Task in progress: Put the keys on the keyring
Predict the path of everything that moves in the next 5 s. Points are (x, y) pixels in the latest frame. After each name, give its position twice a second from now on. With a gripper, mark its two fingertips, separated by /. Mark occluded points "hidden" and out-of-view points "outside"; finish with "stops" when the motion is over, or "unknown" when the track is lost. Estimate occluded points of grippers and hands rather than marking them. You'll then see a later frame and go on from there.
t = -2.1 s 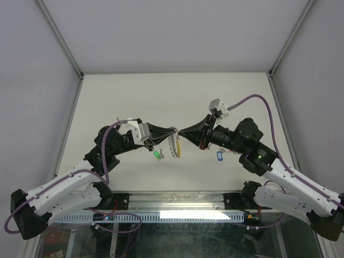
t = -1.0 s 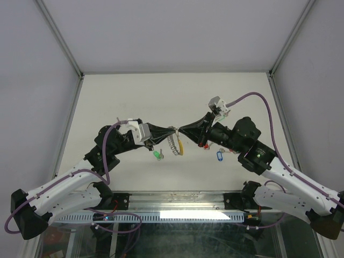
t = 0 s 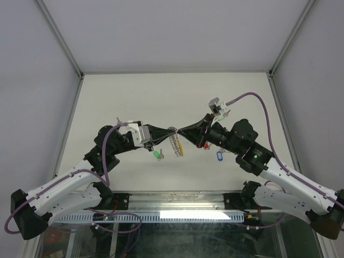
large keyring with yellow sleeve and clips: (176, 143) (176, 144) (178, 150) (179, 156) (179, 160) (178, 160) (176, 161) (183, 153) (183, 149) (183, 155) (185, 160)
key with yellow tag: (178, 134) (178, 137) (180, 142) (182, 147) (182, 152) (181, 154) (179, 154) (189, 148) (197, 148) (199, 154) (199, 157)
robot's left gripper: (176, 131)/(176, 132) (176, 132)/(176, 133) (177, 133)/(177, 134) (179, 143)/(179, 144) (180, 147)/(180, 148) (180, 147)/(179, 148) (179, 148)/(179, 149) (180, 139)/(179, 153) (181, 133)/(182, 144) (183, 136)/(184, 146) (186, 141)/(186, 151)
robot's right gripper: (178, 129)/(178, 129) (180, 130)/(182, 128) (186, 136)/(189, 129) (185, 147)/(185, 139) (184, 150)/(184, 143) (180, 150)/(180, 145) (178, 149)/(178, 149) (188, 140)/(188, 140) (191, 139)/(191, 139) (194, 149)/(194, 149) (190, 150)/(190, 150)

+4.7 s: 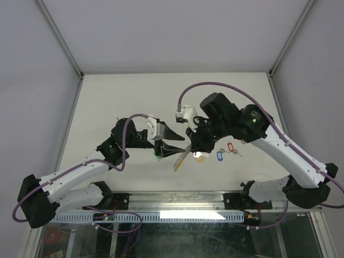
large keyring with yellow sleeve and clips: (183, 157) (186, 161) (189, 161) (183, 161) (186, 157) (185, 154) (181, 152) stops
key with yellow tag: (200, 156) (198, 158) (196, 158) (195, 158) (189, 150) (186, 146) stops
robot's left gripper: (185, 140)/(185, 150) (186, 142)/(186, 151) (187, 147)/(186, 152) (187, 150)/(187, 150) (186, 145)/(186, 146) (183, 140)/(183, 141) stops
robot's right gripper: (192, 150)/(192, 150) (190, 151)/(190, 151) (187, 151)/(187, 151) (187, 152)/(187, 152) (191, 143)/(193, 137) (189, 141)/(193, 137) (187, 138)/(191, 133) (188, 136)/(190, 133) (185, 138)/(186, 135) (185, 137)/(185, 137) (186, 139)/(186, 139)

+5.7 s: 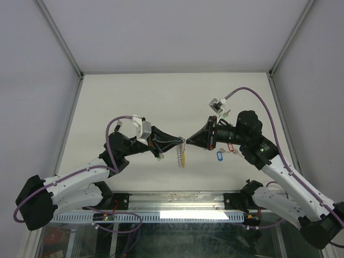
large keyring with yellow sleeve and clips: (181, 154) (181, 153) (180, 153) (180, 154) (181, 155) (182, 157) (180, 158) (182, 154) (183, 156) (184, 160) (181, 161)
key with yellow tag: (185, 145) (184, 146) (184, 148) (184, 149) (183, 150) (183, 151) (182, 153) (186, 150) (188, 151) (189, 154) (188, 156)
robot's left gripper: (183, 140)/(183, 140) (183, 139)/(183, 140) (183, 139)/(183, 140) (183, 142)/(183, 142) (183, 143)/(183, 144) (183, 143)/(183, 144) (183, 144)/(183, 145) (183, 139)/(183, 147) (182, 132)/(183, 142) (184, 141)/(183, 150) (183, 143)/(183, 151)
robot's right gripper: (186, 141)/(186, 141) (185, 141)/(185, 141) (191, 142)/(193, 135) (190, 144)/(191, 135) (186, 147)/(187, 140) (183, 148)/(184, 143) (182, 147)/(182, 145) (184, 144)/(184, 144) (187, 145)/(187, 145) (187, 149)/(187, 149) (185, 151)/(185, 151)

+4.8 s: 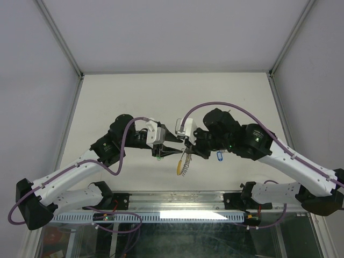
large keyring with yellow sleeve and clips: (184, 162) (178, 160) (180, 160) (182, 160) (183, 158) (182, 152) (181, 147) (182, 146) (180, 147) (182, 147) (184, 146)
key with yellow tag: (190, 156) (186, 156) (186, 155) (186, 153) (184, 150) (183, 145) (183, 141) (185, 140) stops
robot's left gripper: (183, 143)/(183, 151) (183, 146)/(183, 150) (183, 146)/(183, 150) (183, 147)/(183, 148) (182, 145)/(182, 146) (181, 139)/(181, 140) (180, 134)/(180, 135) (184, 131)/(184, 131) stops
robot's right gripper: (186, 151)/(186, 150) (183, 151)/(183, 151) (184, 149)/(184, 149) (184, 148)/(184, 148) (188, 147)/(189, 142) (191, 139)/(195, 135) (193, 126)/(196, 125) (190, 132)/(192, 130) (189, 133)/(190, 131) (188, 133)/(188, 130) (187, 132)/(187, 132)

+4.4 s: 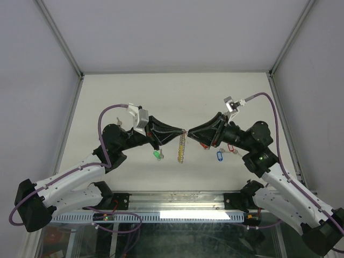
key with yellow tag: (185, 139) (186, 140) (187, 140) (187, 141) (187, 142) (187, 144) (186, 146) (186, 146) (188, 144) (191, 142) (196, 147)
robot's left gripper: (183, 130)/(183, 131) (184, 131)/(184, 131) (184, 131)/(184, 131) (184, 131)/(185, 132) (185, 132)/(185, 133) (186, 136)/(186, 137) (187, 137)/(187, 138) (188, 137)/(188, 138) (188, 137)/(188, 138) (184, 129)/(185, 141) (176, 126)/(180, 137)
robot's right gripper: (188, 133)/(188, 130) (187, 132)/(187, 131) (188, 134)/(188, 134) (187, 136)/(187, 136) (194, 137)/(196, 129) (190, 140)/(192, 132) (187, 140)/(188, 135) (186, 142)/(186, 139) (186, 140)/(186, 140) (189, 133)/(189, 133) (194, 141)/(195, 141)

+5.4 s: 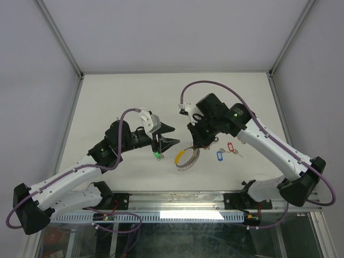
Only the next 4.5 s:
large keyring with yellow sleeve and clips: (187, 158) (185, 155) (184, 148) (182, 151) (181, 149) (182, 147) (182, 145) (180, 144) stops
key with yellow tag: (195, 152) (192, 150) (190, 146) (188, 148) (187, 147) (185, 145) stops
robot's left gripper: (176, 130)/(180, 140) (175, 130)/(180, 141) (179, 135)/(182, 146) (181, 138)/(183, 146) (182, 141)/(182, 143) (183, 142)/(183, 142) (181, 139)/(182, 140) stops
robot's right gripper: (195, 146)/(195, 146) (192, 145)/(192, 145) (189, 141)/(189, 141) (188, 142)/(188, 142) (186, 140)/(186, 140) (185, 140)/(185, 140) (185, 139)/(185, 139) (184, 139)/(184, 139) stops

